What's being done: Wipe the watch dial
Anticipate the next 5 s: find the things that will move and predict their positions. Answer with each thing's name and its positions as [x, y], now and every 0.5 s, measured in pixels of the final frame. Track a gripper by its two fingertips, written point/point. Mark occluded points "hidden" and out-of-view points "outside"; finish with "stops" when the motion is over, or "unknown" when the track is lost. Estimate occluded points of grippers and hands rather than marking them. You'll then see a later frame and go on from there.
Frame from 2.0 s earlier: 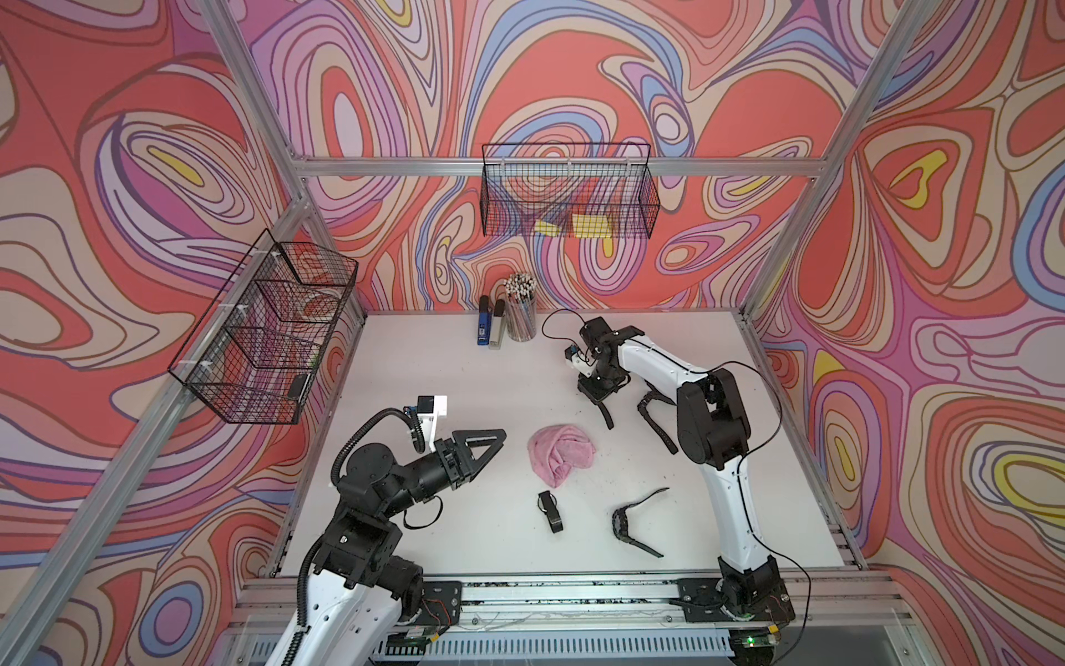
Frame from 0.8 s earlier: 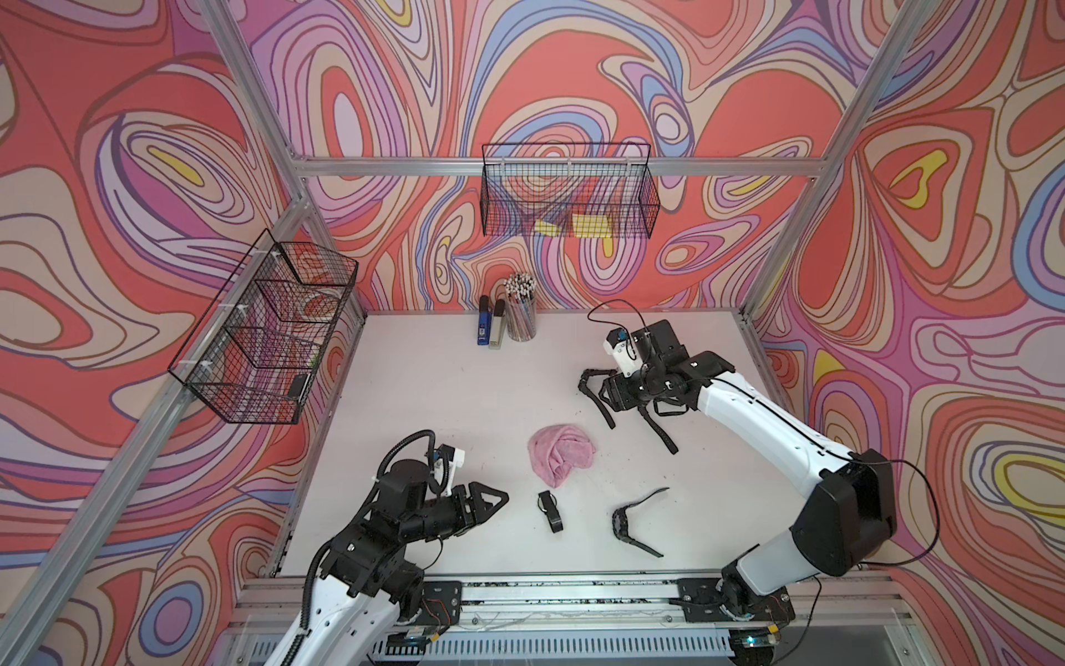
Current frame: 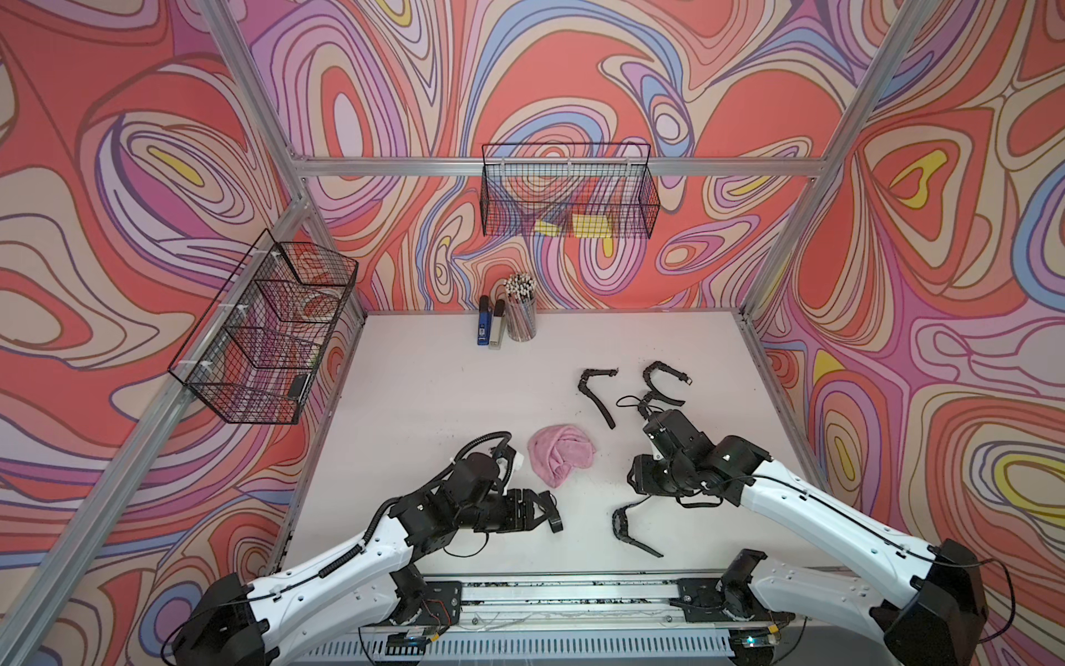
black watch with large round dial: [632, 523] [632, 523] [630, 521] [621, 491] [581, 420] [559, 410] [553, 412] [551, 411] [542, 412] [526, 411] [509, 410]
robot's left gripper: [533, 514]/[552, 511] [534, 509]/[552, 507] [530, 508]/[548, 506] [529, 507]/[548, 507] [540, 466]/[550, 471] [533, 428]/[543, 432] [548, 419]/[555, 421] [552, 419]/[555, 420] [554, 420]/[554, 419] [545, 417]/[544, 417] [515, 402]/[514, 402]
robot's right gripper: [629, 479]/[649, 481] [627, 497]/[648, 509] [617, 500]/[633, 511] [609, 485]/[610, 485] [562, 410]/[563, 411] [551, 401]/[551, 402] [547, 404]/[547, 405] [540, 402]/[540, 403] [539, 403]/[539, 404] [586, 365]/[604, 377] [573, 439]/[605, 436]

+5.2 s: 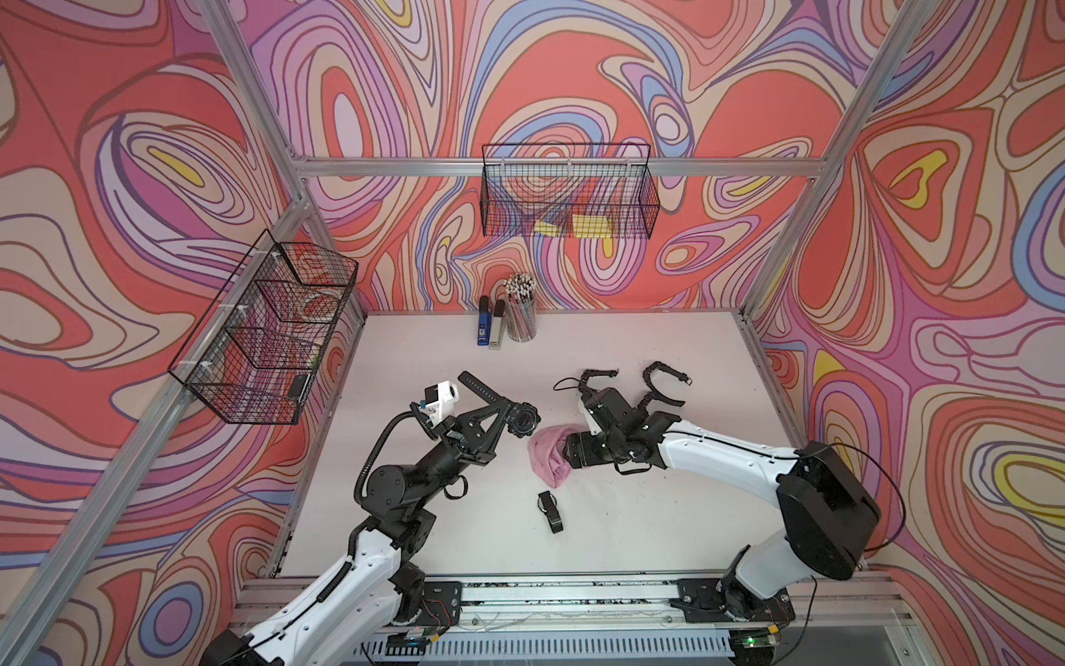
black watch with large round dial: [503, 410] [498, 415] [495, 418] [498, 410] [490, 403] [487, 401] [484, 400] [485, 398] [489, 396] [485, 394] [479, 392]
pink cloth: [557, 451] [557, 440] [554, 427] [542, 411] [523, 415] [536, 411] [548, 406] [546, 413] [536, 428] [534, 431] [533, 421]
robot's left gripper: [509, 405]/[508, 404] [499, 409]/[498, 408] [501, 413]/[501, 412] [510, 401]/[510, 399] [500, 390]/[499, 389] [492, 382]/[491, 381] [488, 390]/[486, 389] [493, 396]/[491, 395] [502, 391]/[502, 390] [498, 391]/[498, 390] [492, 386]/[492, 385]
robot's right gripper: [564, 454]/[595, 449] [547, 452]/[557, 452] [558, 396]/[559, 395] [546, 402]/[547, 402] [520, 402]/[521, 401] [509, 396]/[510, 395] [538, 384]/[539, 383] [557, 416]/[558, 416] [524, 412]/[525, 411] [513, 404]/[514, 404] [505, 395]/[506, 394]

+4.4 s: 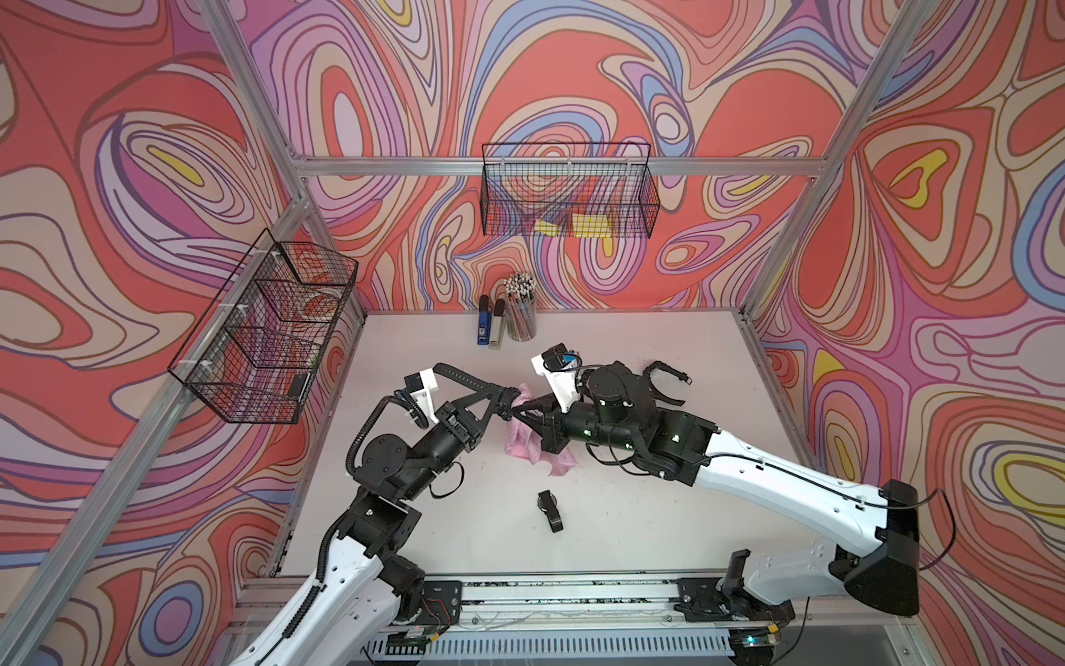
pink cloth: [534, 433] [534, 423] stops
robot's right gripper: [514, 410]/[515, 409] [508, 394]/[509, 394] [500, 399]/[501, 398] [510, 385]/[511, 384] [503, 395]/[504, 394] [517, 399]/[517, 398] [517, 383]/[518, 383] [506, 387]/[506, 387] [506, 393]/[507, 392] [511, 400]/[511, 399] [517, 391]/[518, 390]

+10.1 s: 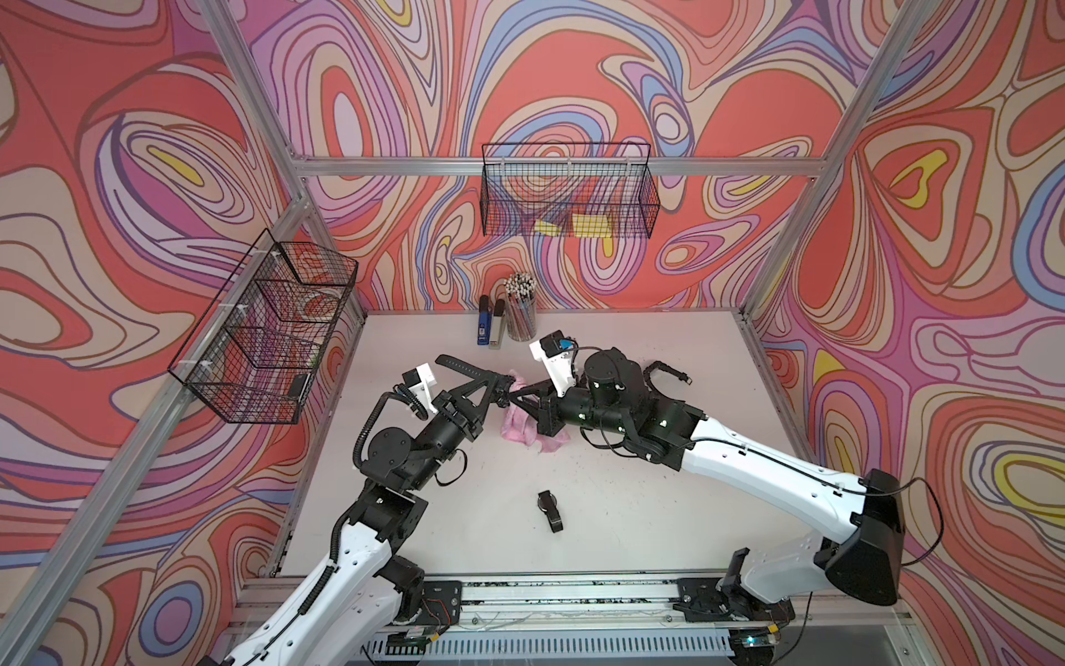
black watch with large round dial: [484, 383] [483, 381] [483, 382] [491, 386] [513, 390] [516, 403] [517, 413] [516, 418] [517, 420] stops
pink cloth: [532, 418] [528, 416] [532, 415] [543, 427] [561, 455] [570, 447] [569, 456] [554, 482] stops
robot's left gripper: [495, 378]/[495, 377] [495, 378]/[495, 376] [495, 377]/[494, 376] [499, 382]/[499, 381] [520, 386]/[519, 385] [527, 398]/[526, 397] [524, 408]/[523, 407] stops
robot's right gripper: [510, 397]/[511, 397] [506, 402]/[506, 402] [514, 388]/[515, 388] [534, 389]/[535, 389] [558, 443]/[559, 442] [558, 464]/[579, 430] [560, 482]/[566, 432] [554, 494]/[566, 457] [573, 483]/[581, 435] [547, 463]/[548, 430] [543, 452]/[543, 444]

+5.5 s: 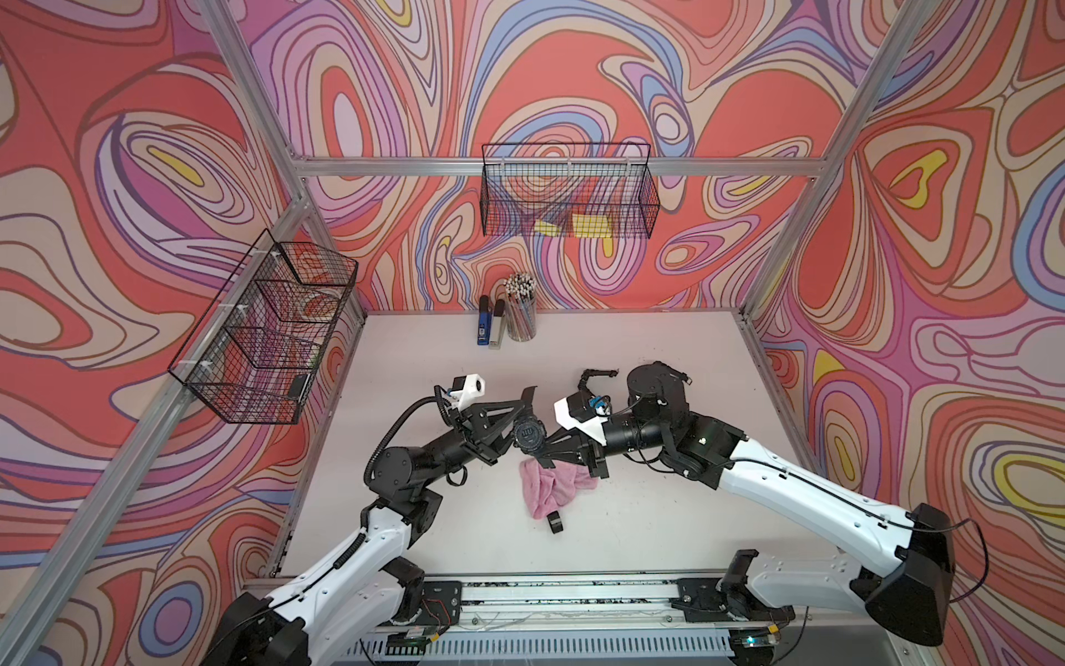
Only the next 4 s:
black watch with large round dial: [526, 428] [533, 410] [540, 399] [546, 406] stops
robot's left gripper: [530, 413]/[523, 405] [525, 438]/[505, 417] [488, 443]/[493, 433] [466, 457]/[485, 448] [473, 465]/[491, 457] [474, 481]/[492, 473] [471, 491]/[490, 482] stops
robot's right gripper: [536, 453]/[536, 449] [538, 438]/[538, 435] [536, 405]/[537, 403] [545, 420]/[547, 418] [544, 426]/[553, 413] [542, 425]/[566, 394] [548, 516]/[574, 492] [547, 519]/[567, 506] [545, 525]/[561, 515]

